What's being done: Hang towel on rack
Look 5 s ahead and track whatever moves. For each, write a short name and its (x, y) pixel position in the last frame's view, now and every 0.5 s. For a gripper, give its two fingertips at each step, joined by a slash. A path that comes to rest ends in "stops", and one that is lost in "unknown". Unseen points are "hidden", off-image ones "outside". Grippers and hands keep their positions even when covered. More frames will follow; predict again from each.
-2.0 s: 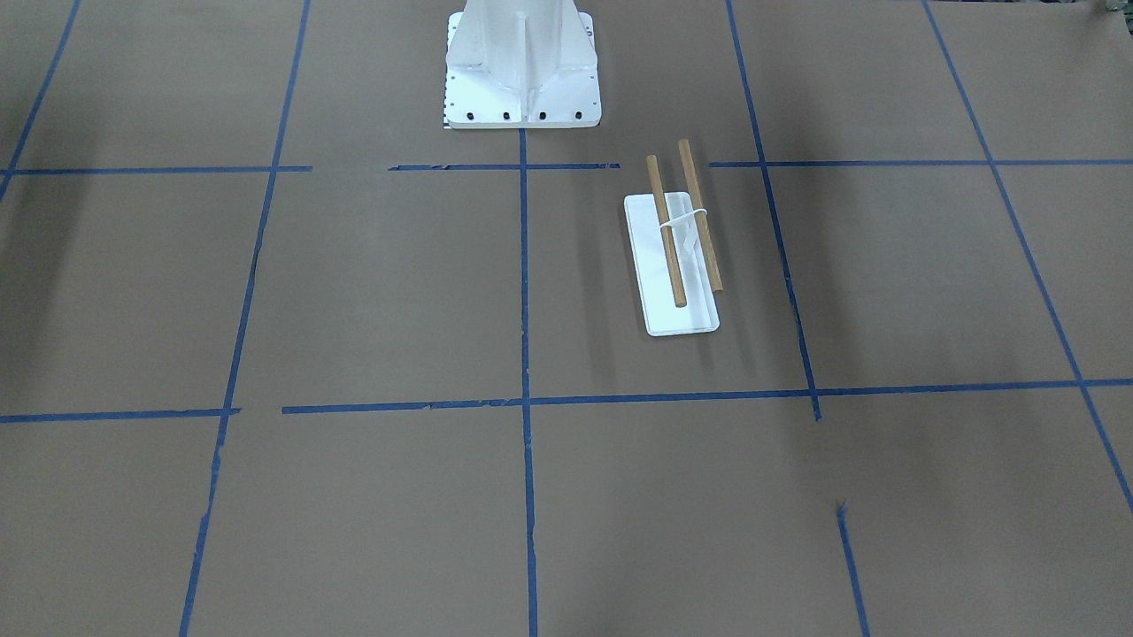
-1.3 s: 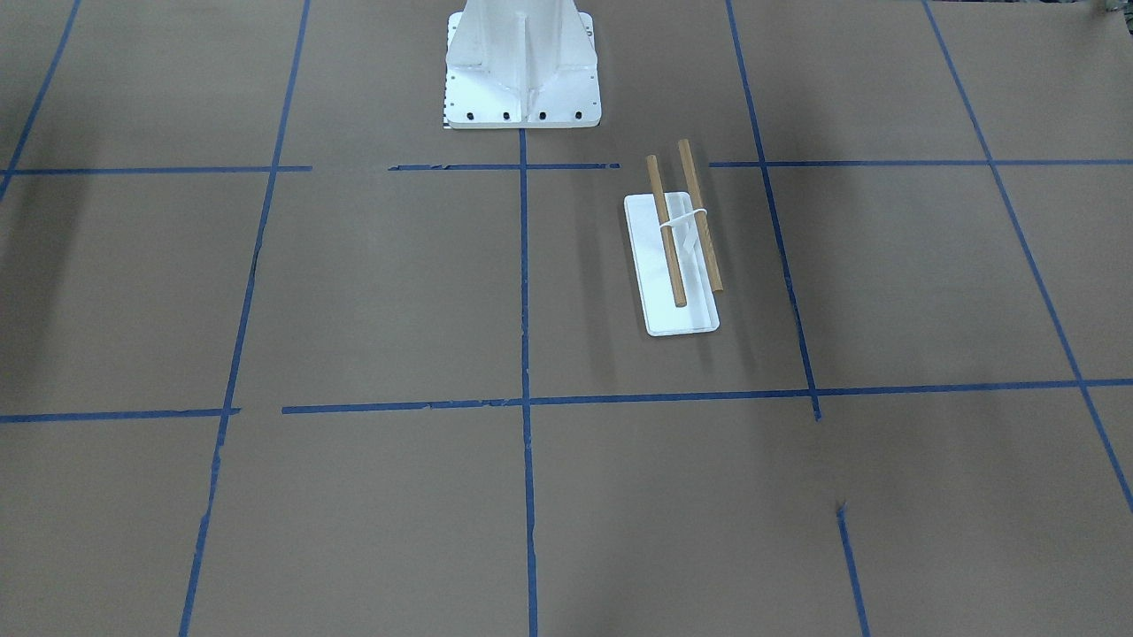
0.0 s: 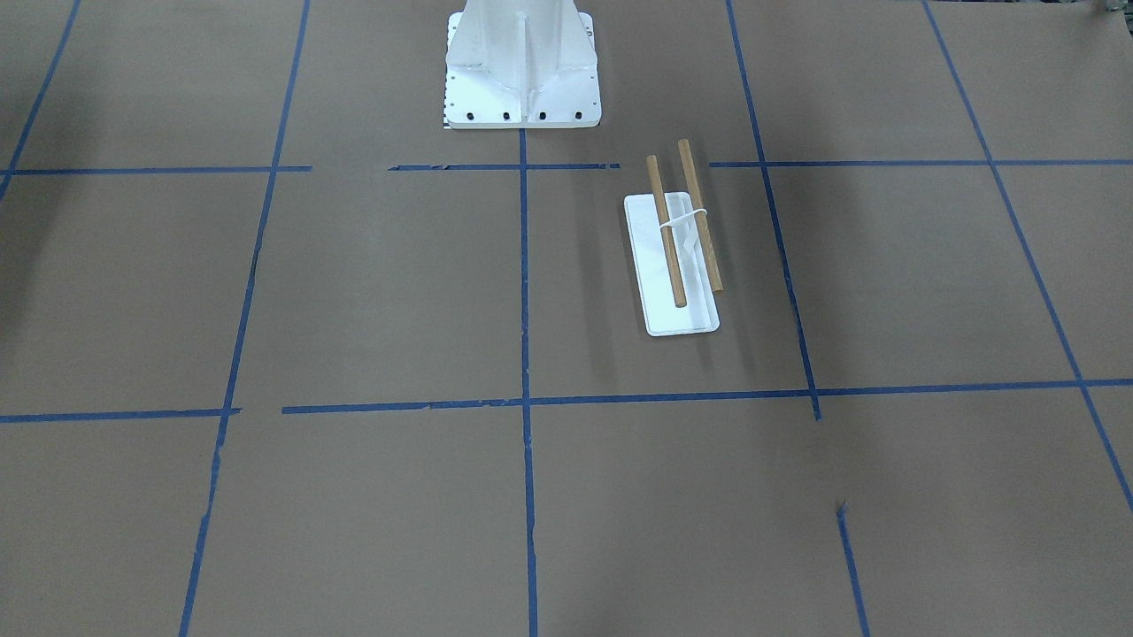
purple towel: hidden hidden hidden hidden hidden hidden hidden hidden (36, 309) (120, 289) (250, 283)
robot's left gripper: outside outside outside outside outside outside outside outside outside (1117, 289)/(1038, 256) (898, 294)/(840, 276)
robot's right gripper: outside outside outside outside outside outside outside outside outside (11, 220)/(11, 221) (241, 240)/(240, 240)

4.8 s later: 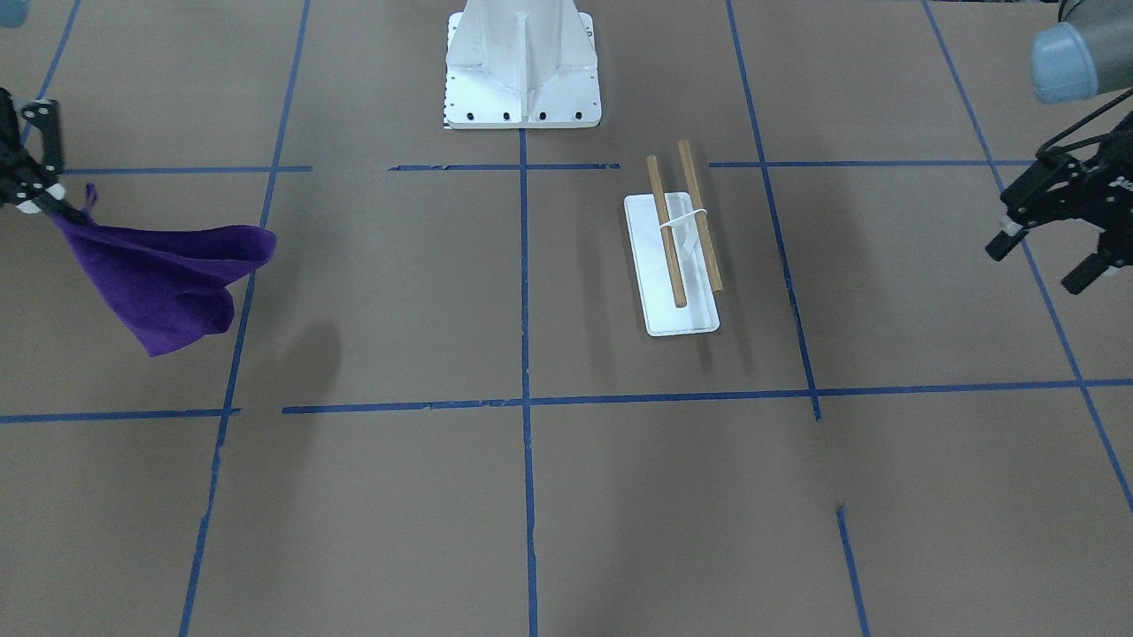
purple towel: (168, 278) (359, 290) (436, 271) (460, 261) (472, 256) (478, 247) (478, 236) (481, 231) (484, 228) (488, 226) (505, 251)
robot's left gripper: (999, 292)/(933, 264) (770, 289)/(722, 291) (648, 264)/(604, 282) (575, 235)/(531, 253) (542, 218)/(499, 236) (541, 217)/(500, 234) (547, 222)/(506, 239) (547, 224)/(506, 241) (541, 227)/(511, 240) (529, 231)/(528, 231) (528, 229)/(527, 229)
robot's right gripper: (153, 233)/(152, 233) (315, 236)/(314, 237) (399, 214)/(398, 215) (436, 195)/(435, 196) (450, 185)/(449, 186) (460, 170)/(460, 170) (464, 158)/(463, 159) (470, 152)/(469, 152) (472, 150)/(471, 151) (472, 151)/(471, 152) (478, 151)/(463, 161)

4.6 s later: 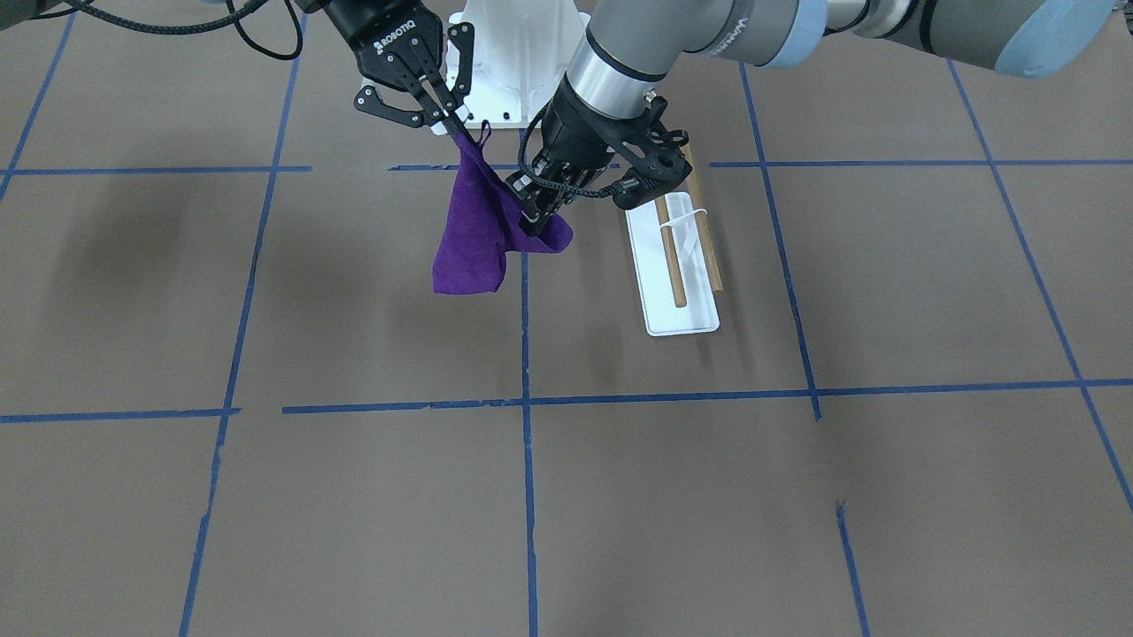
purple towel: (489, 225) (512, 261) (538, 285) (574, 278) (626, 262) (658, 255) (681, 252) stops
robot's left gripper: (528, 230)/(528, 230) (528, 229)/(528, 229) (563, 222)/(563, 222) (632, 214)/(631, 214) (728, 218)/(728, 218) (795, 233)/(794, 233) (810, 247)/(809, 247) (848, 266)/(820, 259) (953, 266)/(893, 256) (1113, 257)/(1049, 246) outside
robot's right gripper: (471, 152)/(471, 152) (483, 148)/(456, 167) (479, 141)/(408, 183) (349, 192)/(269, 220) (184, 232)/(96, 260) (35, 237)/outside outside outside outside outside outside

